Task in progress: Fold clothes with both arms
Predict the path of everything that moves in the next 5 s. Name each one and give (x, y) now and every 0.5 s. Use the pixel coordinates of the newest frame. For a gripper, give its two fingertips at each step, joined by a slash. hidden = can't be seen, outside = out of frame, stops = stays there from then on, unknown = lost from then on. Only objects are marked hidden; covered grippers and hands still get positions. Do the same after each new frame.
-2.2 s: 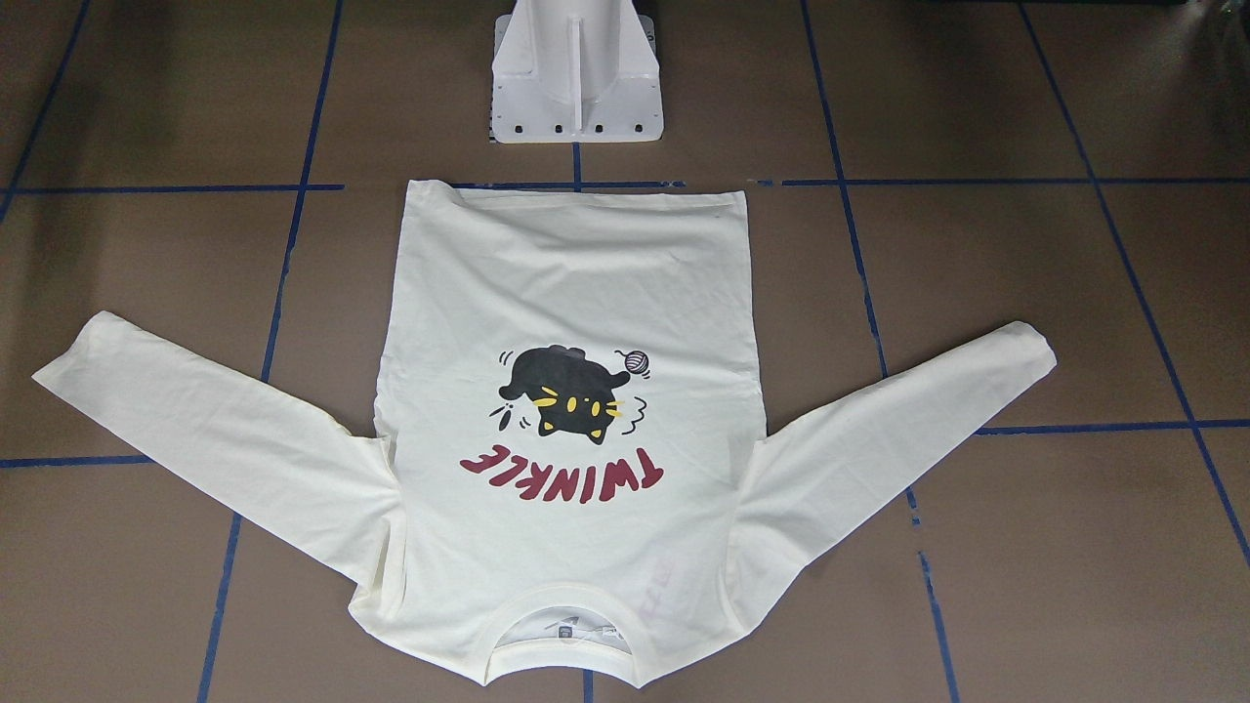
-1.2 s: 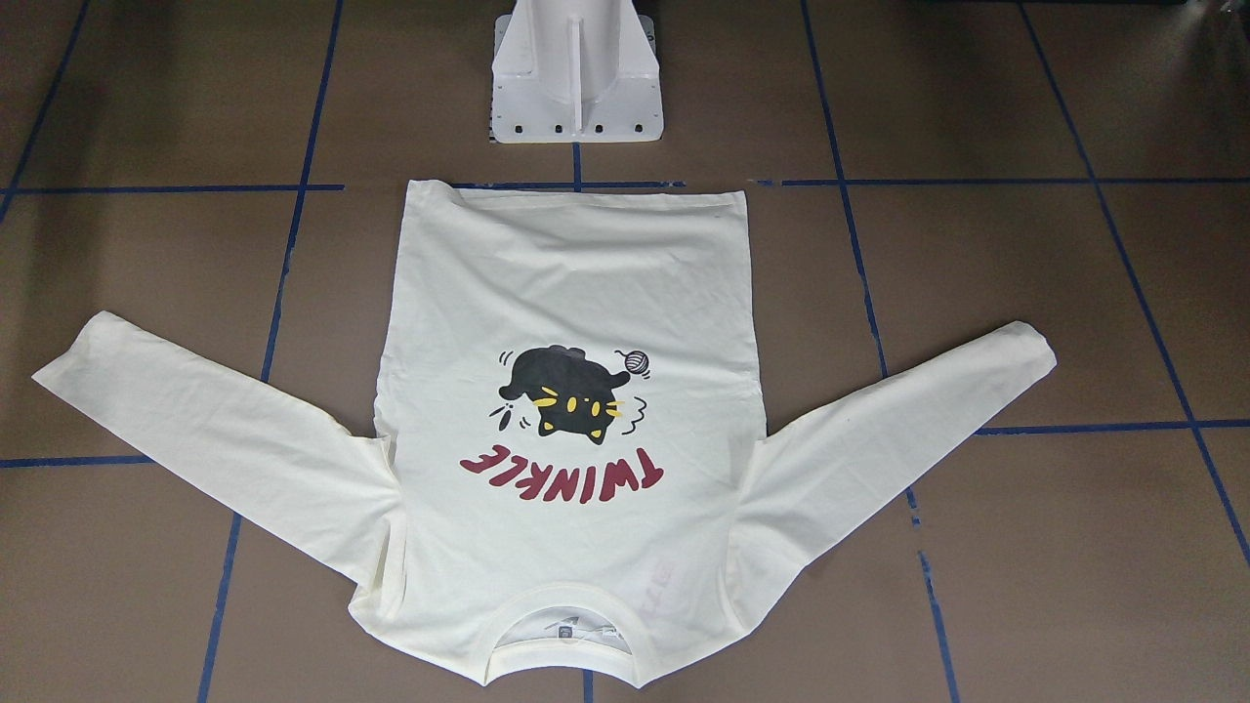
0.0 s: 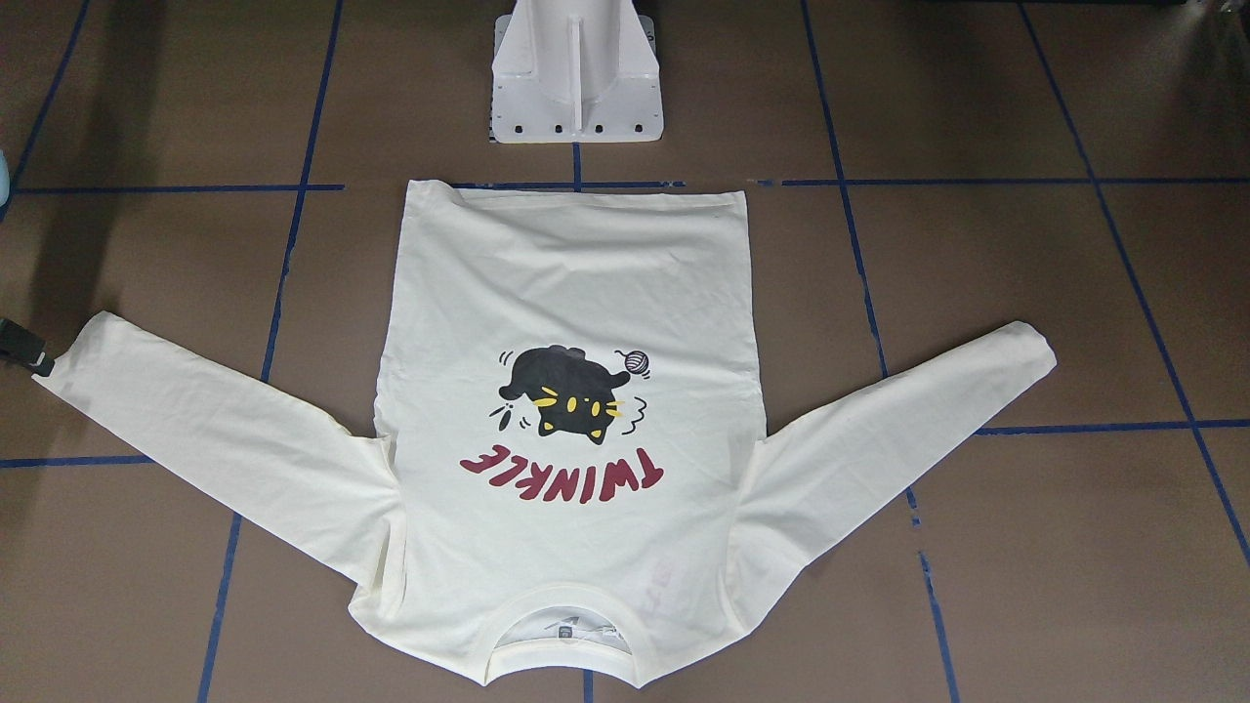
white long-sleeve shirt with cat print: (560, 437) (560, 437) (562, 438) (578, 439) (593, 441) (604, 441) stops
robot's left gripper: outside outside outside outside outside outside outside/(1230, 230) (1165, 296)/(1105, 286) (1107, 346)/(1050, 342) (1077, 358)/(1038, 357) (1063, 359)/(1031, 358)
robot's right gripper: (48, 372)/outside (63, 382)/(23, 380) (62, 389)/(61, 389) (156, 385)/(155, 385) (460, 389)/(458, 389) (756, 373)/(755, 373) (819, 373)/(775, 374) (743, 371)/(668, 367) (496, 353)/(434, 343) (421, 339)/(363, 330) (421, 338)/(363, 329)

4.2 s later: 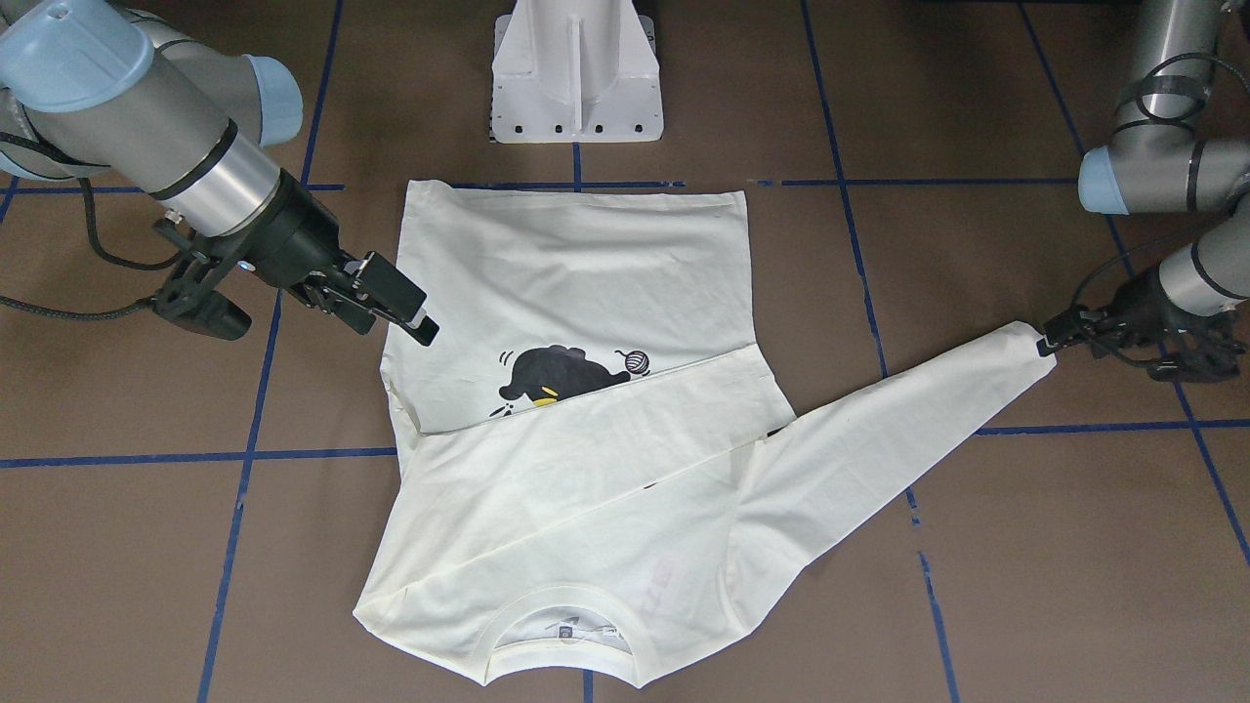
white long-sleeve shirt with cat print: (607, 441) (607, 441) (607, 441) (604, 441) (590, 439) (577, 438) stops
robot's left gripper: (1095, 354)/(1041, 351) (1071, 359)/(1035, 358) (1048, 359)/(1037, 359) (1010, 347)/(1010, 347) (759, 318)/(759, 318) (462, 360)/(461, 360) (388, 381)/(383, 381) (489, 338)/(426, 336) (655, 280)/(600, 275) (697, 277)/(642, 272) (701, 281)/(646, 277)
robot's right gripper: (435, 340)/(377, 331) (420, 339)/(362, 330) (421, 337)/(363, 329) (401, 325)/(344, 318) (166, 292)/(118, 292) outside outside (143, 246)/(94, 247) (370, 232)/(318, 225) (437, 188)/(393, 177) (433, 191)/(395, 180)

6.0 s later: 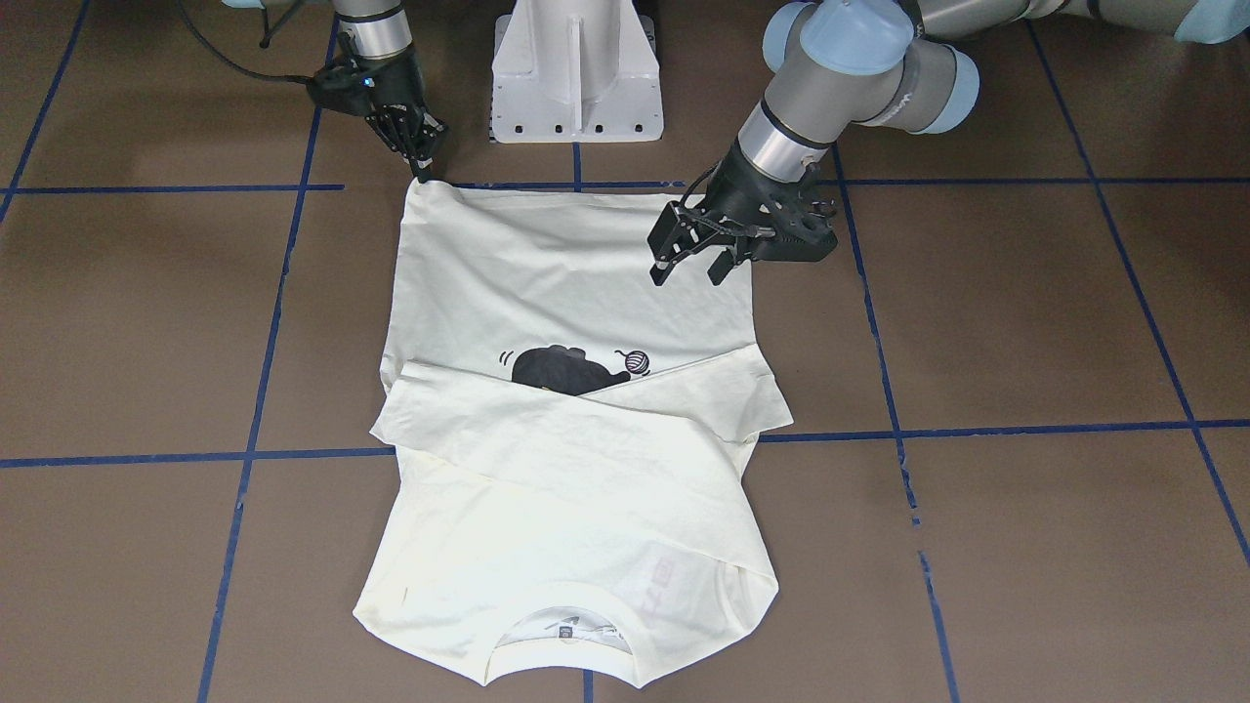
white long-sleeve shirt with cat print: (572, 435) (572, 434) (572, 434) (572, 434) (572, 434) (572, 434) (572, 434) (571, 428) (567, 406) (563, 386) (566, 420)
robot's left gripper: (708, 282)/(655, 281) (752, 195)/(708, 201) (759, 166)/(720, 177) (749, 170)/(716, 181) (752, 180)/(722, 190) (752, 186)/(725, 196) (742, 195)/(727, 200) (725, 194)/(725, 194) (711, 123)/(710, 123) (702, 129)/(701, 129) (737, 281)/(736, 282)
robot's right gripper: (424, 184)/(424, 184) (415, 178)/(415, 178) (410, 179)/(410, 179) (410, 178)/(410, 178) (410, 178)/(410, 178) (410, 178)/(410, 178) (411, 178)/(411, 178) (412, 176)/(412, 176) (393, 139)/(393, 139) (385, 142)/(385, 142) (379, 271)/(379, 271)

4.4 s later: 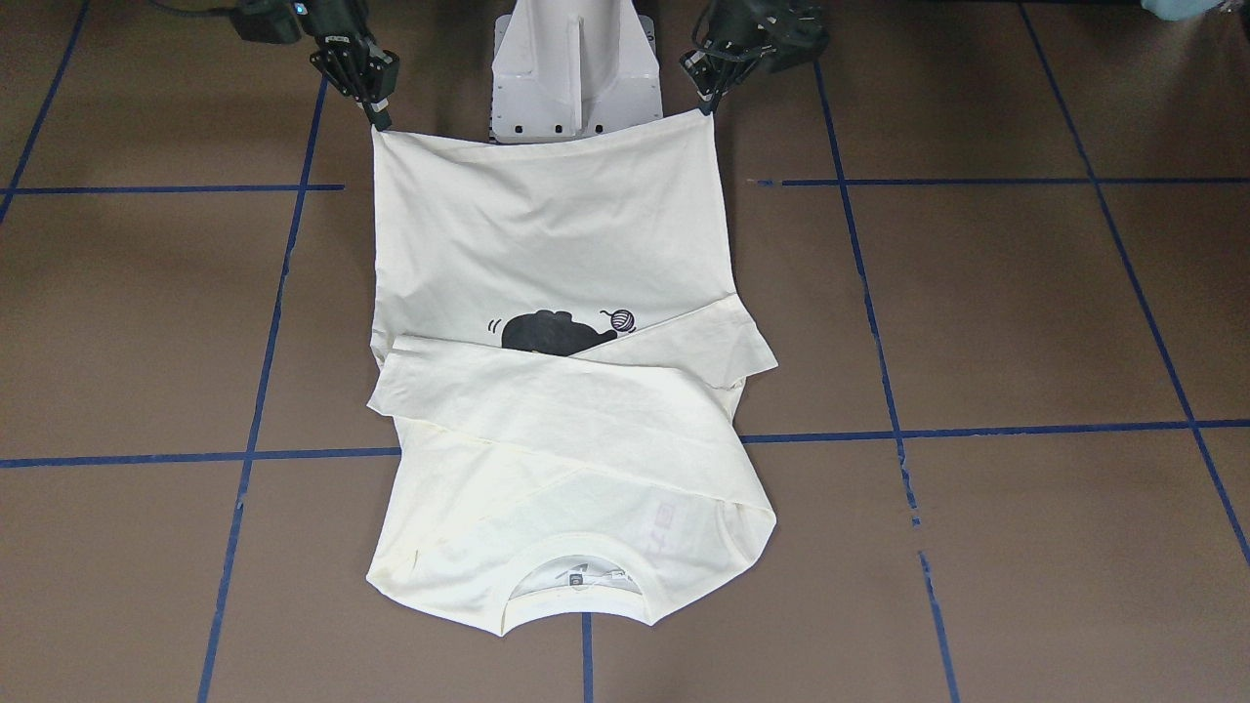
white long-sleeve shirt with cat print: (562, 379) (566, 412) (569, 445) (572, 465) (577, 472) stops
robot's left gripper: (705, 115)/(704, 115) (726, 238)/(725, 238) (760, 423)/(760, 423) (771, 517)/(770, 517) (785, 525)/(785, 525) (802, 531)/(801, 532) (821, 526)/(792, 537) (797, 506)/(772, 511) (804, 489)/(778, 493) (836, 501)/(809, 505) (838, 502)/(812, 506)
robot's right gripper: (385, 133)/(385, 133) (380, 232)/(380, 232) (362, 407)/(362, 407) (365, 515)/(365, 515) (381, 544)/(381, 544) (383, 558)/(375, 553) (409, 557)/(378, 540) (401, 445)/(366, 428) (406, 400)/(370, 380) (406, 388)/(371, 369) (403, 376)/(369, 358)

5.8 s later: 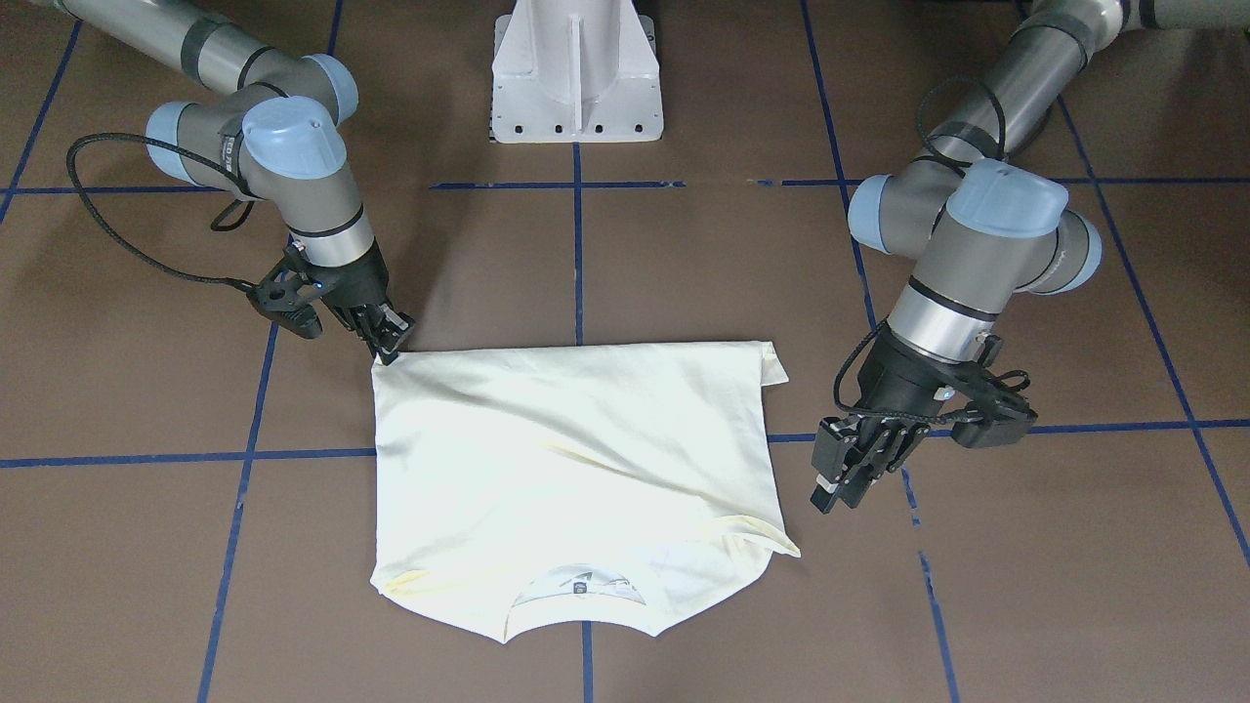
white long-sleeve shirt with cat print: (576, 478) (531, 397) (486, 316) (453, 256) (453, 256) (453, 256) (473, 285) (511, 341) (547, 395) stops
robot's left gripper: (844, 506)/(818, 511) (845, 509)/(820, 514) (759, 439)/(735, 439) (704, 314)/(671, 319) (666, 258)/(629, 272) (657, 252)/(627, 264) (643, 269)/(642, 270) (670, 322)/(669, 322) (696, 517)/(693, 518) (712, 473)/(669, 481) (716, 432)/(675, 438)
robot's right gripper: (393, 364)/(380, 357) (395, 292)/(394, 291) (406, 98)/(405, 98) (436, 83)/(402, 82) (401, 193)/(348, 183) (382, 220)/(330, 206) (376, 223)/(325, 209) (373, 226)/(322, 211) (384, 228)/(332, 214) (436, 240)/(384, 229) (469, 233)/(423, 221)

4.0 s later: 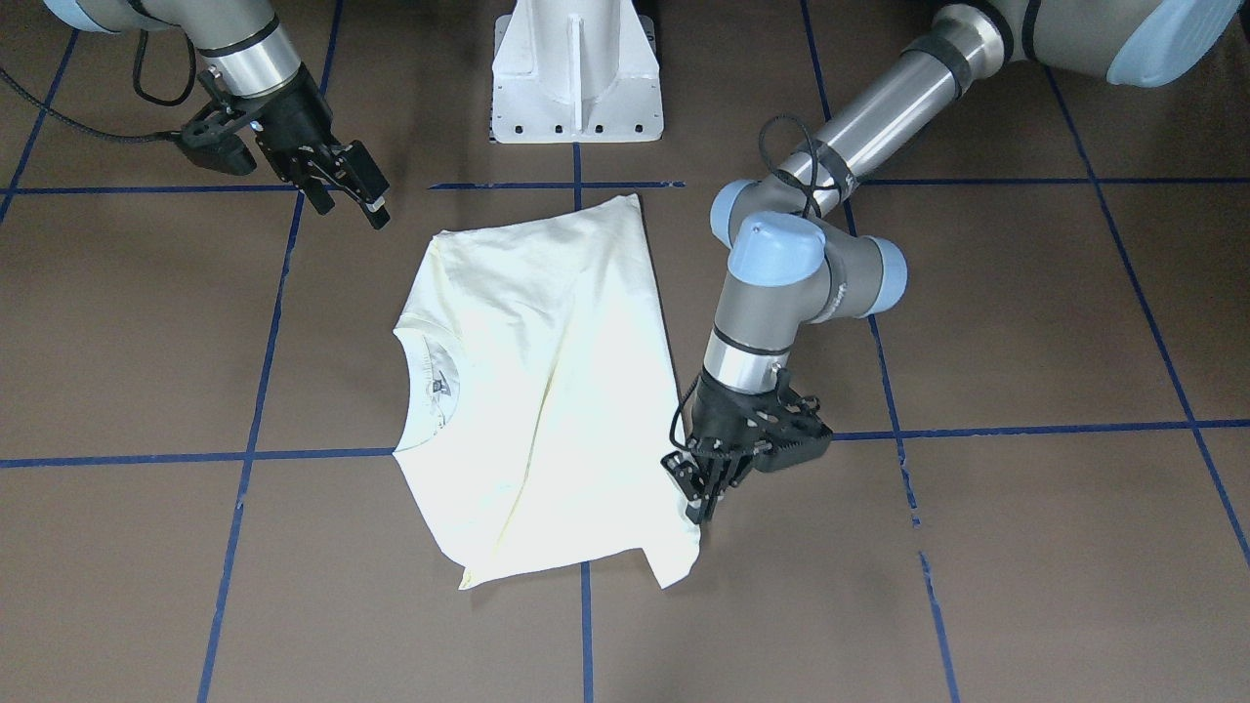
white long-sleeve shirt with cat print: (547, 394) (548, 397) (549, 400) (549, 400) (549, 400) (549, 400) (548, 391) (546, 381) (542, 373) (537, 364) (537, 363)
robot's left gripper: (694, 510)/(691, 511) (710, 481)/(671, 488) (716, 433)/(675, 438) (720, 431)/(680, 437) (720, 430)/(679, 436) (720, 428)/(679, 435) (720, 426)/(680, 433) (692, 316)/(658, 319) (663, 204)/(631, 211) (657, 179)/(626, 189) (655, 185)/(628, 193)
robot's right gripper: (382, 228)/(331, 214) (433, 240)/(381, 228) (468, 233)/(422, 221) (470, 247)/(428, 234) (466, 254)/(425, 242) (465, 256)/(441, 249) (458, 251)/(456, 250) (459, 208)/(456, 207) (459, 192)/(457, 192) stops

